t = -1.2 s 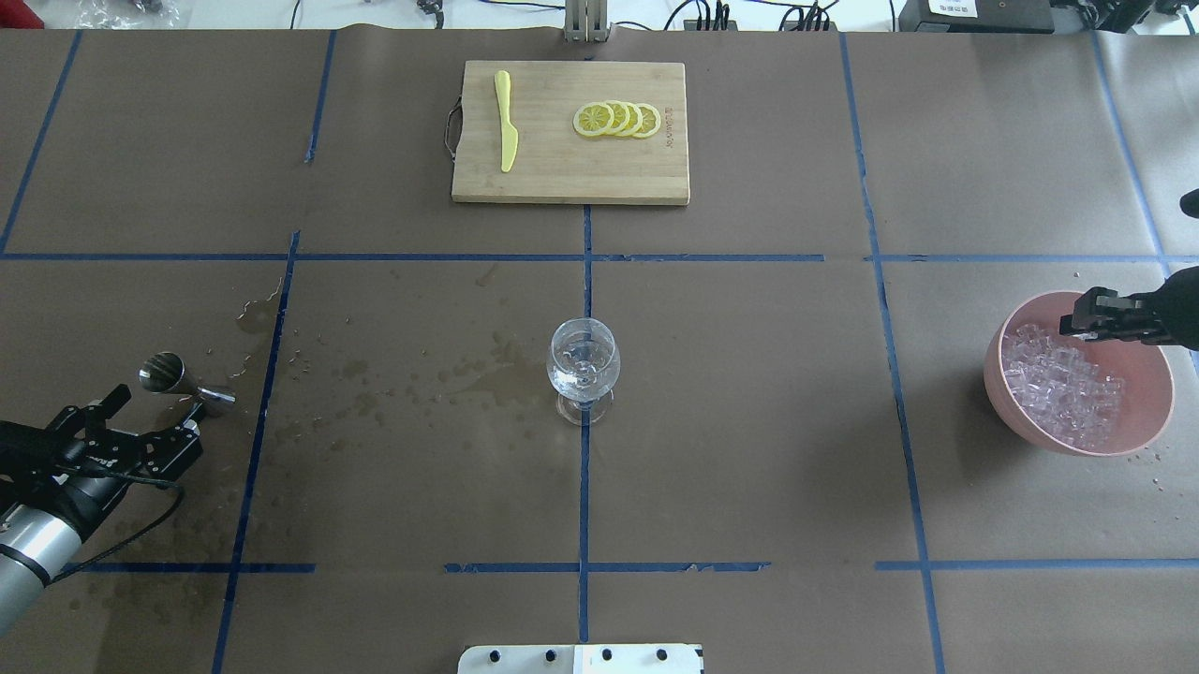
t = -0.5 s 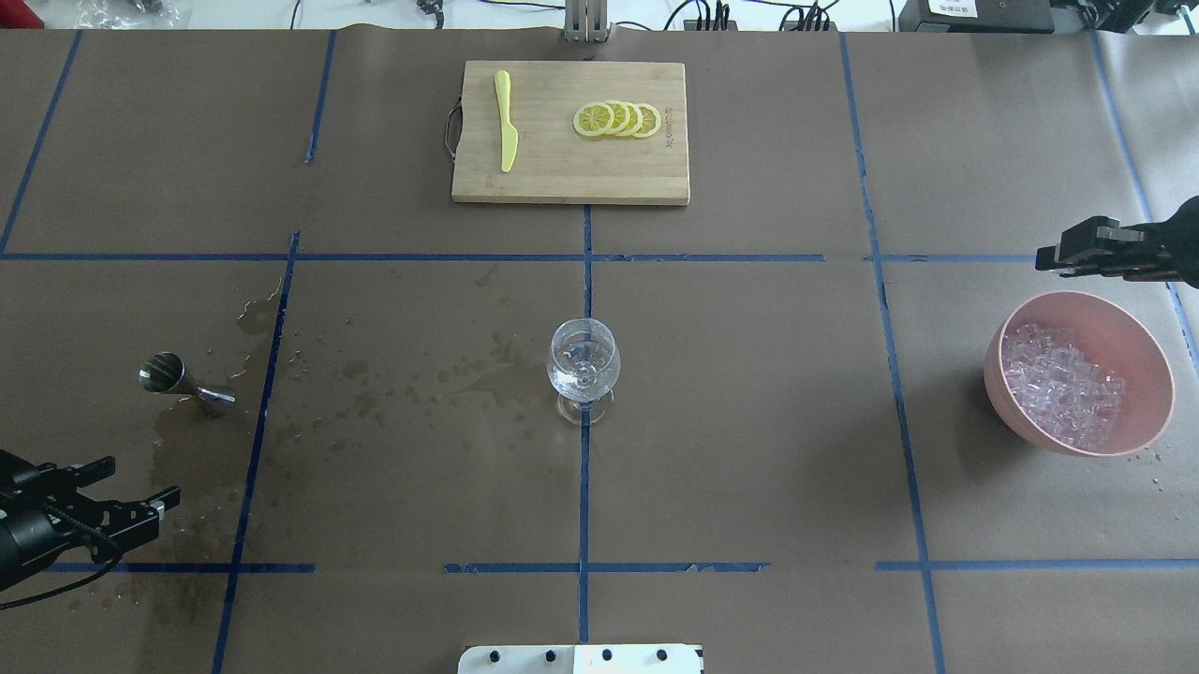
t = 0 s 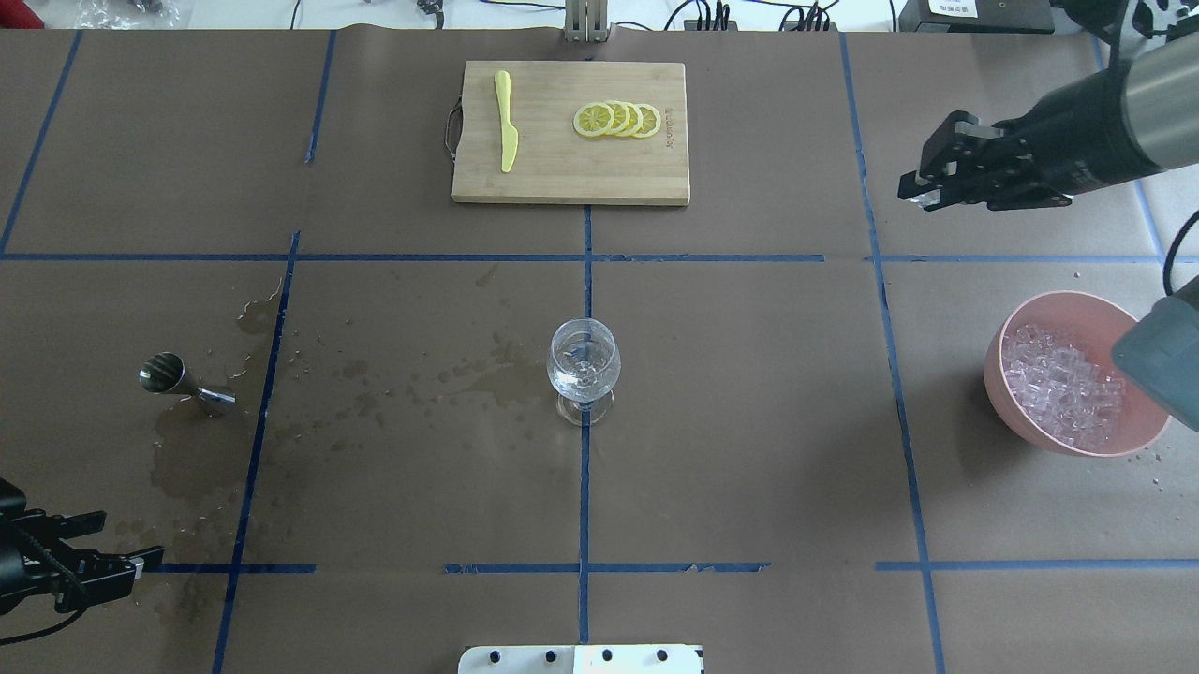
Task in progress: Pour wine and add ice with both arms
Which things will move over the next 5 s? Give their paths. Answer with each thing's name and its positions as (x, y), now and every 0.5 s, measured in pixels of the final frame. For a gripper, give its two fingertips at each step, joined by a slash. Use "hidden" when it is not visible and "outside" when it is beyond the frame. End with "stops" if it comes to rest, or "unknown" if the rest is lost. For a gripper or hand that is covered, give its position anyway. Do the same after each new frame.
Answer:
clear ice cube: (924, 197) (784, 232) (684, 306) (622, 334) (584, 346) (583, 356) stops
robot's left gripper: (105, 520)/(159, 554) (75, 531)/(139, 559) (66, 558)/(134, 584) (55, 509)/(129, 540) (11, 418)/(92, 457) outside/(41, 381) outside outside outside outside outside
robot's right gripper: (899, 191)/(919, 201) (762, 222)/(785, 232) (662, 301)/(685, 308) (605, 332)/(629, 337) (569, 335)/(594, 340) (557, 332)/(595, 340) (544, 308)/(629, 326) (652, 231)/(733, 253) (826, 184)/(905, 185) (1000, 193)/(1080, 175) (1171, 213)/outside

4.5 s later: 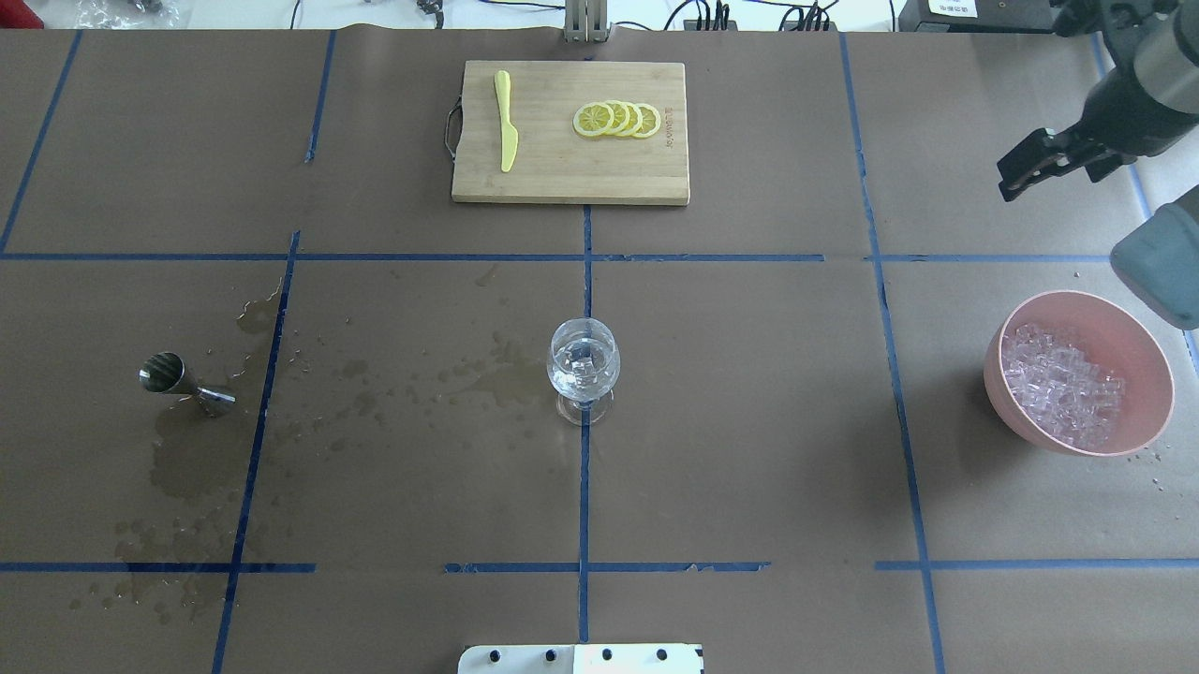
robot's right gripper: (1008, 195)/(1088, 177) (1178, 213)/outside outside outside outside outside outside outside stops

